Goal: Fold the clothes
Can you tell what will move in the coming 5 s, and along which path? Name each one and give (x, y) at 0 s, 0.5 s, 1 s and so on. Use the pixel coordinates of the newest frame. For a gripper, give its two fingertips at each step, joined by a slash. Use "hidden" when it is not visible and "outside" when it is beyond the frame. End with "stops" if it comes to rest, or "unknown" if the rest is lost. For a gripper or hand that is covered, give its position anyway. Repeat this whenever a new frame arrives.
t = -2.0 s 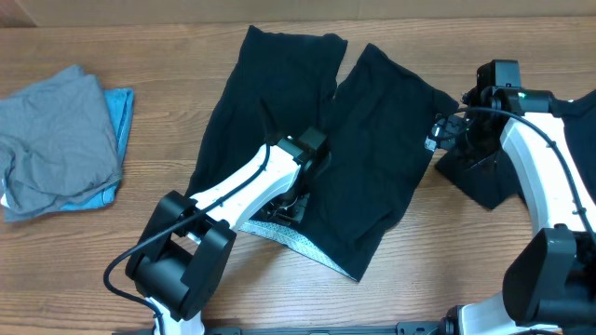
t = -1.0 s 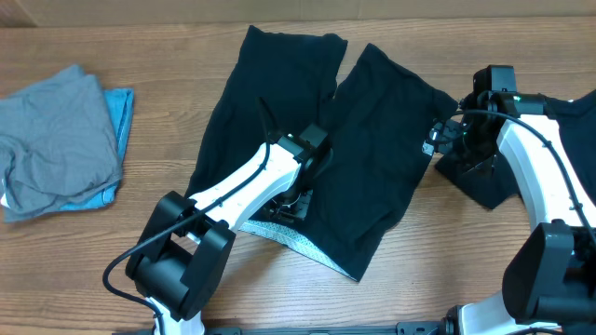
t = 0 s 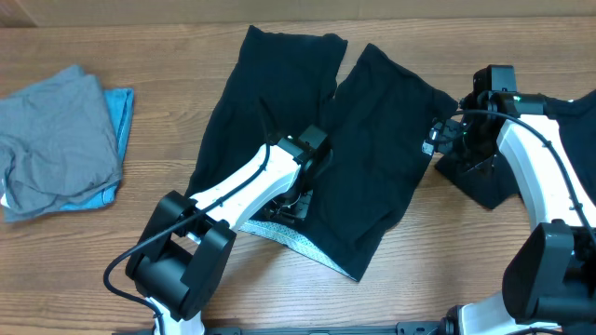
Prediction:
black shorts with light waistband: (315, 150) (315, 150) (315, 150) (315, 150) (315, 150) (315, 150) (315, 150) (314, 151) (313, 154) (312, 157) (310, 161)
robot's left gripper: (276, 214)/(283, 216) (275, 216)/(278, 217) (270, 215)/(281, 218) (276, 216)/(276, 216) (266, 217)/(277, 220) (269, 218)/(274, 220) (272, 219)/(272, 219) (269, 219)/(269, 219) (266, 221)/(267, 221) (265, 225)/(265, 225) (246, 237)/(273, 246)

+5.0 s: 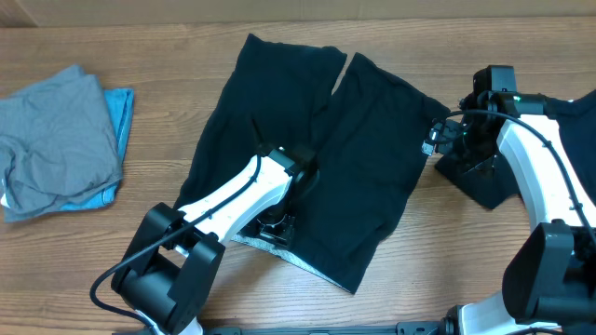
robot's left gripper: (246, 237)/(273, 246) (278, 223)/(278, 223) (284, 228)/(284, 228) (291, 229)/(291, 229) (293, 239)/(293, 239) (294, 239)/(294, 239) (294, 239)/(295, 239) (294, 239)/(296, 239) (295, 238)/(295, 238) (314, 177)/(314, 177) (315, 166)/(315, 166)
robot's right gripper: (423, 154)/(463, 167) (426, 157)/(428, 157) (399, 174)/(400, 174) (387, 192)/(387, 192) (390, 183)/(390, 183) (399, 175)/(403, 176) (402, 176)/(406, 178) (430, 130)/(434, 132) (420, 107)/(426, 109) (382, 99)/(382, 99) (331, 131)/(331, 131)

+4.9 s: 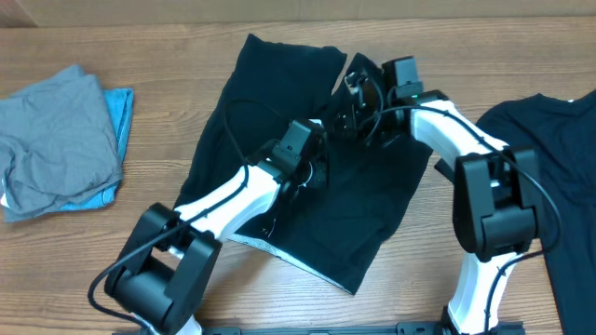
robot's left gripper: (319, 167)/(319, 167) (311, 169)/(311, 169) (313, 168)/(313, 168) (314, 167)/(314, 167) (313, 167)/(317, 167) (313, 168)/(317, 167) (313, 168)/(318, 168) (313, 167)/(329, 167) (332, 154)/(340, 154) (317, 196)/(317, 196) (349, 230)/(349, 230)
robot's right gripper: (330, 128)/(330, 128) (344, 123)/(344, 123) (360, 118)/(361, 118) (376, 99)/(401, 105) (420, 96)/(450, 111) (451, 135)/(481, 158) (510, 151)/(543, 179) (568, 149)/(587, 184) (492, 89)/(518, 114) (415, 113)/(415, 113) (418, 132)/(418, 132)

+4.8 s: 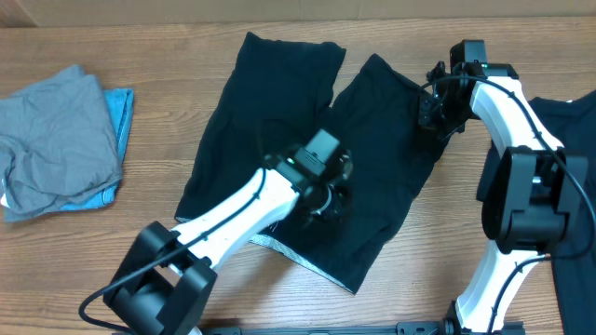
robot's left gripper: (340, 215)/(340, 215) (334, 250)/(334, 250) (310, 233)/(310, 233) (313, 239)/(314, 239) (302, 248)/(304, 248) (275, 242)/(277, 242) (279, 229)/(279, 229) (301, 238)/(301, 238) (240, 217)/(249, 216) (237, 223)/(237, 223) (224, 217)/(224, 217)
robot's right gripper: (417, 129)/(417, 129) (421, 133)/(421, 133) (418, 143)/(419, 143) (417, 158)/(417, 158) (415, 172)/(416, 172) (411, 192)/(411, 192) (404, 212)/(404, 212) (388, 158)/(420, 176) (391, 148)/(426, 162) (391, 149)/(426, 163) (393, 154)/(428, 168)

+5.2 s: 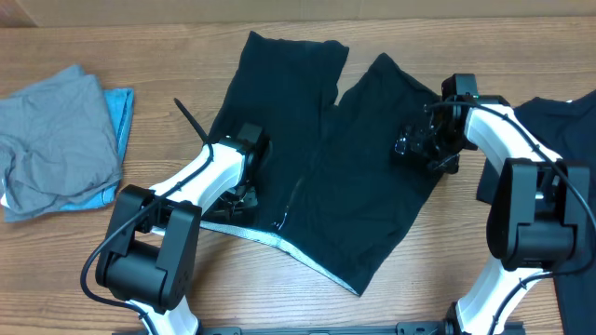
robot's left gripper: (223, 210)/(223, 210) (212, 192)/(212, 192) (206, 145)/(207, 145) (200, 152)/(231, 145) (236, 200)/(259, 192) (246, 232)/(263, 226) (248, 228)/(266, 223) (227, 255)/(273, 247) (227, 262)/(272, 254) stops
robot's right gripper: (394, 158)/(430, 171) (394, 175)/(430, 190) (391, 194)/(427, 213) (402, 144)/(441, 156) (396, 101)/(424, 106) (350, 89)/(375, 92) (350, 79)/(376, 86) (355, 57)/(382, 68) (346, 71)/(372, 81) (339, 71)/(363, 79) (356, 77)/(360, 78)

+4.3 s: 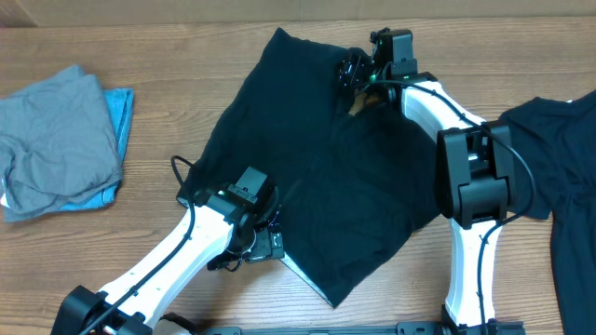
black shorts with light waistband: (324, 167) (327, 166) (330, 165) (335, 164) (344, 162) (350, 160) (351, 160) (351, 160) (351, 160) (344, 158) (329, 154)
robot's left gripper: (228, 262)/(273, 253) (228, 261)/(274, 252) (229, 261)/(274, 252) (229, 261)/(274, 252) (230, 258)/(275, 249) (228, 231)/(267, 208) (198, 177)/(201, 173) (211, 183)/(218, 175) (219, 169)/(228, 160) (217, 145)/(218, 145) (196, 122)/(196, 122)
robot's right gripper: (337, 71)/(361, 79) (348, 75)/(366, 81) (361, 77)/(361, 77) (381, 79)/(381, 79) (399, 89)/(399, 89) (402, 81)/(422, 92) (401, 88)/(429, 102) (428, 126)/(460, 141) (413, 160)/(444, 176) (409, 176)/(442, 191) (423, 170)/(468, 191)

